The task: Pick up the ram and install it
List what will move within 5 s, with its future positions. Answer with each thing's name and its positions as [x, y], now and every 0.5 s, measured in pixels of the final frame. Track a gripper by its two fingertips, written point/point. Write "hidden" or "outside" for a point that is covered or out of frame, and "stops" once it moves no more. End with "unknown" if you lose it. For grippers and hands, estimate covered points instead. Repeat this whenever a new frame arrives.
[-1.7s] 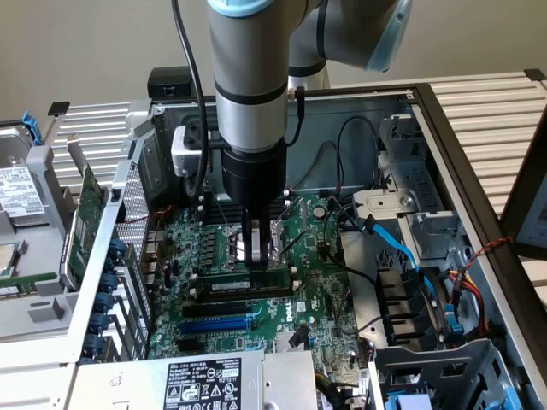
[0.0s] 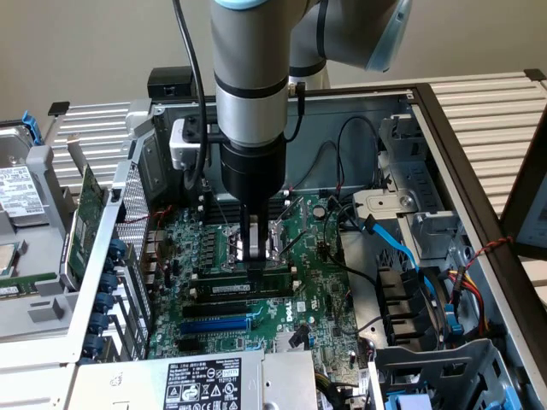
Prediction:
black robot gripper: [256, 289]/[255, 275] [255, 285]/[254, 272] [254, 283]/[254, 270] [254, 282]/[253, 269] [252, 280]/[252, 269] [251, 277]/[251, 269] [250, 275]/[249, 269] stops

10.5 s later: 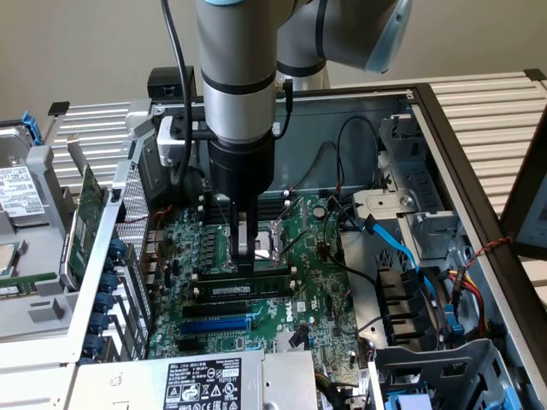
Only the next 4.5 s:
black robot gripper: [245, 276]/[245, 272] [245, 271]/[245, 267] [245, 267]/[245, 263] [244, 262]/[244, 258] stops

